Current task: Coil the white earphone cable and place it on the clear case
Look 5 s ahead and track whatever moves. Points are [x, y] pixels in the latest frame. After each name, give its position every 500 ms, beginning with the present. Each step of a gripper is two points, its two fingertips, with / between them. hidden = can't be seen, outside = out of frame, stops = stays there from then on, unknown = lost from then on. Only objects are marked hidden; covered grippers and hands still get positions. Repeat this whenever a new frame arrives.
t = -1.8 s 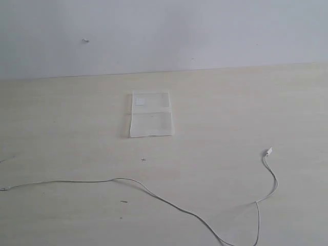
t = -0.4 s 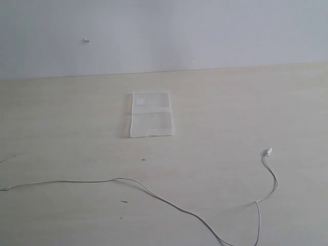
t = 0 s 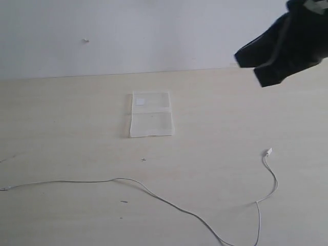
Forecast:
white earphone cable: [167, 200] [167, 200] [167, 200] [167, 200] [167, 200] [167, 200] [167, 200] [167, 201] [163, 191] [147, 165] [125, 132]
robot's right gripper: [235, 60]/[235, 60] [152, 122]/[152, 121] [113, 166]/[115, 160] [102, 174]/[109, 157] [106, 189]/[111, 173] [116, 188]/[121, 172] [117, 192]/[121, 176] [121, 189]/[121, 188] [122, 170]/[122, 169] [109, 116]/[109, 116] [93, 62]/[94, 61]

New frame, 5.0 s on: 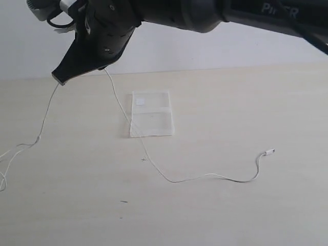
white earphone cable: [126, 133] [124, 120] [130, 110] [169, 107] [193, 99] [206, 92] [208, 100] [207, 98] [206, 96] [200, 91] [198, 88]
robot's left gripper: outside outside outside outside outside outside [3, 154]/[3, 154] [64, 95]/[64, 95] [158, 104]/[158, 104] [172, 115]/[191, 123] [186, 109]/[219, 129]
robot's right gripper: [93, 63]/[93, 62] [94, 28]/[94, 28] outside outside outside outside outside outside outside outside outside

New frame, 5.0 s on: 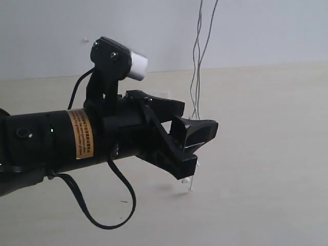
white earphone cable: [198, 88] [201, 88] [204, 88] [211, 88] [214, 88] [203, 87] [198, 67] [214, 69] [201, 78] [168, 86] [158, 84]
robot's left gripper: [186, 109]/[219, 129] [198, 108]/[228, 134] [203, 104]/[234, 129] [199, 104]/[230, 127] [205, 95]/[238, 118] [214, 104]/[216, 105] [196, 69]/[197, 70] [188, 44]/[190, 44] [171, 17]/[172, 18] [146, 8]/[148, 8] [145, 5]/[146, 5]
robot's right gripper: outside outside outside outside outside outside outside outside [267, 57]/[269, 56] [244, 94]/[283, 80] [223, 116]/[266, 100]

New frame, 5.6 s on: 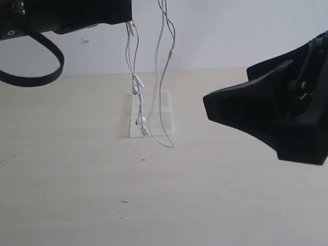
white earphone cable: [151, 74] [133, 69] [116, 64] [121, 66] [126, 69] [124, 66] [115, 64] [133, 63] [134, 59] [127, 57] [136, 59]
robot's right gripper: [207, 106]/[247, 78] [153, 137]/[197, 99] [136, 115]/[182, 82] [127, 95]/[177, 69] [110, 78]/[158, 56] [106, 61]/[155, 42] [99, 76]/[155, 55] [98, 58]/[156, 40] [97, 60]/[154, 44] [97, 56]/[154, 43] [97, 55]/[154, 45]

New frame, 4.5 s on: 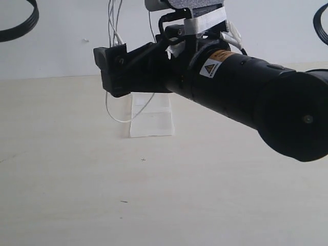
white earphone cable: [127, 57] [136, 59] [134, 59] [132, 59] [130, 58] [127, 58] [125, 59] [123, 63] [124, 64] [128, 63] [131, 63]
robot's right gripper: [97, 56]/[154, 43] [97, 55]/[154, 45] [111, 51]/[137, 48] [107, 52]/[138, 48] [91, 64]/[131, 58] [93, 71]/[132, 62] [92, 69]/[132, 59] [96, 62]/[129, 55] [107, 59]/[119, 56] [99, 66]/[127, 59] [108, 62]/[119, 60]

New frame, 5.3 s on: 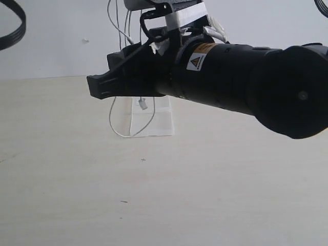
white earphone cable: [132, 64] [135, 58] [138, 52] [141, 46] [133, 41] [137, 42] [134, 43] [118, 44] [141, 54] [159, 69] [170, 78]
robot's left gripper: outside outside [61, 10]/[63, 10] [70, 46]/[71, 46] [83, 50]/[84, 50] [77, 65]/[111, 76] [16, 87]/[52, 97] [8, 88]/[42, 96] [10, 85]/[44, 93] [19, 88]/[52, 96] [41, 83]/[65, 90]
robot's right gripper: [109, 63]/[119, 60] [120, 56]/[131, 53] [143, 38]/[152, 34] [150, 22]/[159, 16] outside outside outside outside [132, 26]/[134, 26] [157, 46]/[158, 45] [164, 50]/[165, 49]

